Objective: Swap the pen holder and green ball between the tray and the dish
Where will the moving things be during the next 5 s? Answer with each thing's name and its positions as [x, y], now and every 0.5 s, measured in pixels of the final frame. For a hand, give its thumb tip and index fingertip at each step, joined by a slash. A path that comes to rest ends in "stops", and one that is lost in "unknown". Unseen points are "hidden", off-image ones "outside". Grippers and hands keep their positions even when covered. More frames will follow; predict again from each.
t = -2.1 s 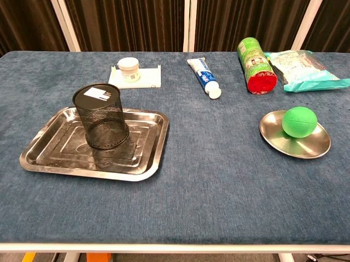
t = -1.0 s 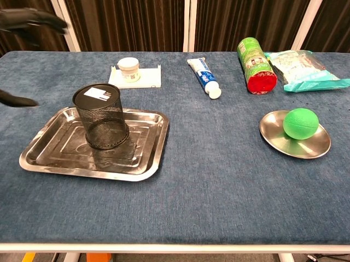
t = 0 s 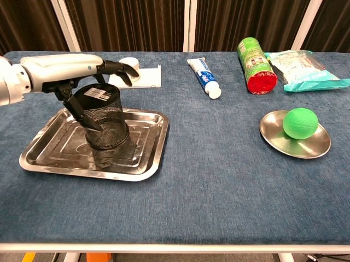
black mesh pen holder: [102, 116] [102, 118] [133, 95] [186, 92] [212, 96] [210, 100] stops
left robot hand: [102, 130]/[131, 85] [109, 127]/[126, 98] [141, 106]/[154, 78] [198, 102]/[210, 76] [224, 105]/[237, 78] [218, 108]/[236, 70] [180, 102]/[205, 55] [74, 93]/[97, 39] outside outside outside
right robot hand: outside outside outside outside outside outside outside outside [332, 135]/[306, 71] [305, 141]/[282, 95] [294, 140]/[281, 116]

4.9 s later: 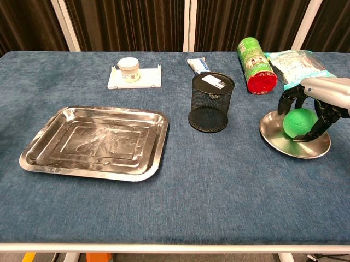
black mesh pen holder: [211, 102] [211, 102] [211, 102] [211, 102] [211, 102] [211, 102] [211, 102] [211, 102] [211, 101] [212, 99] [255, 73]
green ball: [301, 124] [305, 128] [304, 128] [276, 120] [240, 134] [219, 150] [224, 148] stops
right robot hand: [294, 139]/[279, 114] [294, 144]/[285, 123] [291, 145]/[284, 124] [265, 141]/[254, 117] [231, 155]/[218, 132] [213, 172]/[199, 152] [221, 163]/[201, 138] [239, 105]/[212, 48] [227, 108]/[199, 53] [215, 106]/[196, 71] [258, 81]/[239, 44]

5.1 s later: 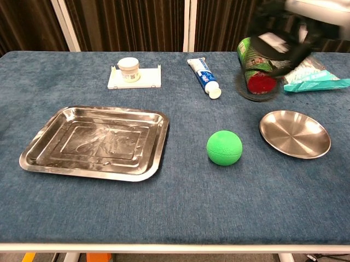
black mesh pen holder: [266, 65] [306, 110] [295, 116] stops
green ball: [224, 148] [224, 148] [224, 148] [224, 148] [224, 148] [224, 148] [224, 148] [220, 151] [217, 144] [131, 106] [93, 122]
left robot hand: outside outside outside outside [96, 141]/[132, 76] [198, 165]/[243, 107] [210, 180]/[251, 134] [219, 177]/[242, 153] [223, 166]/[238, 149] [139, 128]/[153, 109] [104, 139]/[115, 120]
right robot hand: [271, 75]/[251, 36] [308, 118]/[287, 81] [302, 126]/[276, 79] [316, 112]/[291, 43] outside outside outside outside outside outside outside

